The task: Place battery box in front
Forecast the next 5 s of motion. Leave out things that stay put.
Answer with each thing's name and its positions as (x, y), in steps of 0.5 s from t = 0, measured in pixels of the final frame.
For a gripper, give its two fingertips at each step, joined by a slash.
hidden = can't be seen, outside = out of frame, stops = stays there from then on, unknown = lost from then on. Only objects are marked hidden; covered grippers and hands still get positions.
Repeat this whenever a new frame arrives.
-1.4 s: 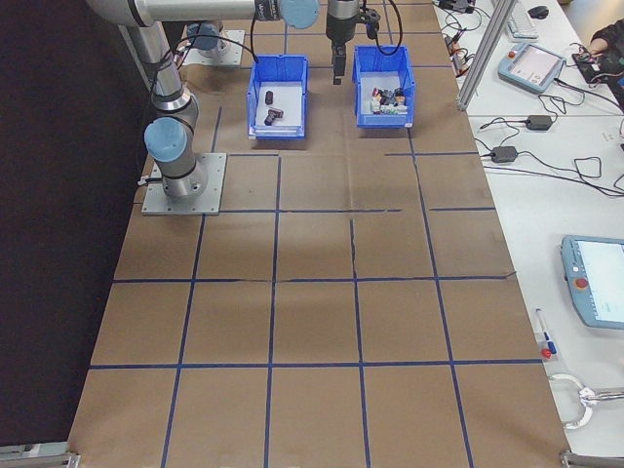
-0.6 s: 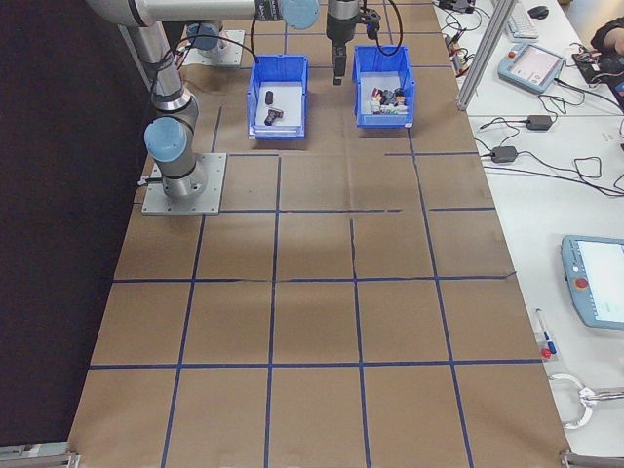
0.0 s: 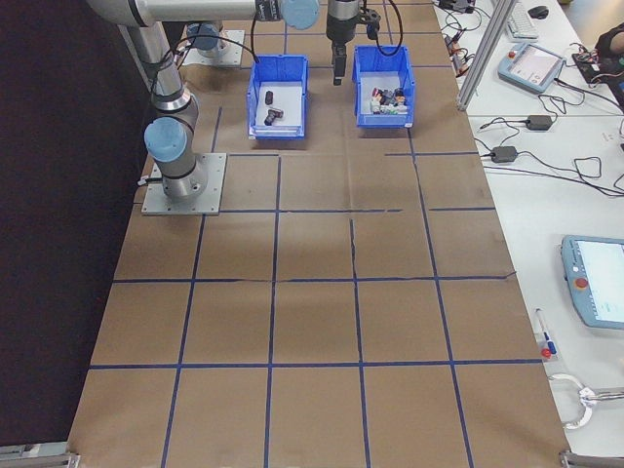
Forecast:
robot's left gripper: outside outside outside/(328, 4) (293, 18)/(311, 29) (263, 48)/(286, 54) (251, 66)/(273, 71) (246, 74)/(269, 78) (245, 77)/(267, 80) (245, 80)/(264, 83) (244, 84)/(260, 87) (252, 89)/(255, 89)
robot's right gripper: (336, 66)/(337, 85) (336, 66)/(337, 85) (336, 66)/(337, 85) (335, 64)/(337, 83) (331, 61)/(344, 79) (341, 54)/(364, 64) (344, 47)/(369, 51) (344, 55)/(368, 56) (347, 67)/(370, 66) (352, 74)/(369, 73) (357, 75)/(360, 75)

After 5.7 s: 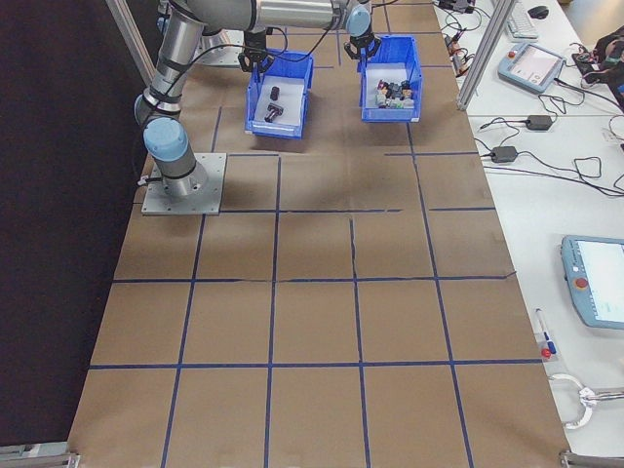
blue bin with dark batteries: (279, 94) (305, 69) (331, 45) (355, 42) (379, 48) (394, 62) (398, 87) (397, 94) stops
blue bin with colourful buttons: (390, 79) (390, 91) (391, 103) (379, 121) (362, 141) (351, 153) (346, 155) (337, 152) (326, 147) (315, 142) (312, 130)
robot's left gripper: (259, 84)/(259, 84) (277, 65)/(277, 65) (307, 32)/(307, 32) (336, 18)/(336, 18) (356, 30)/(356, 30) (373, 59)/(374, 59) (374, 85)/(376, 85) (358, 84)/(381, 83) (351, 66)/(375, 67) (348, 10)/(369, 16) outside
robot's right gripper: (365, 67)/(365, 67) (372, 64)/(372, 64) (365, 84)/(365, 84) (348, 112)/(348, 112) (328, 134)/(328, 134) (321, 140)/(321, 140) (317, 142)/(317, 142) (305, 141)/(305, 141) (294, 140)/(294, 140) (288, 131)/(288, 131) (282, 119)/(282, 119)

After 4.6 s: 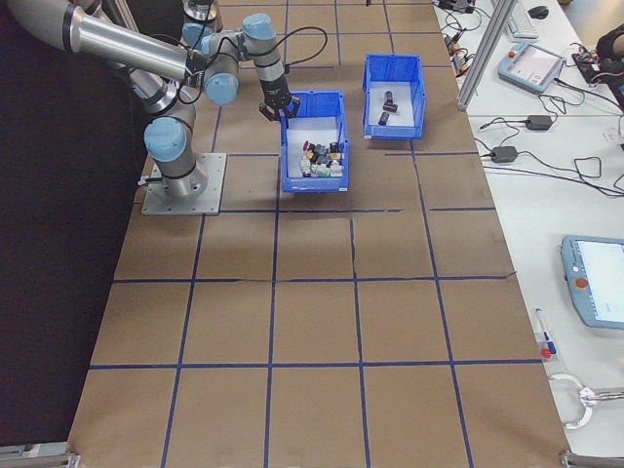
blue bin with colourful buttons: (314, 141) (312, 128) (310, 115) (309, 109) stops
robot's left gripper: (349, 1)/(369, 9) outside outside outside outside outside outside stops
robot's right gripper: (287, 129)/(287, 129) (282, 117)/(282, 117) (283, 104)/(283, 104) (288, 92)/(288, 92) (286, 90)/(286, 90) (271, 93)/(293, 89) (270, 89)/(294, 85) (276, 86)/(300, 85) (295, 82)/(315, 92) (310, 78)/(317, 95) (330, 71)/(327, 89)

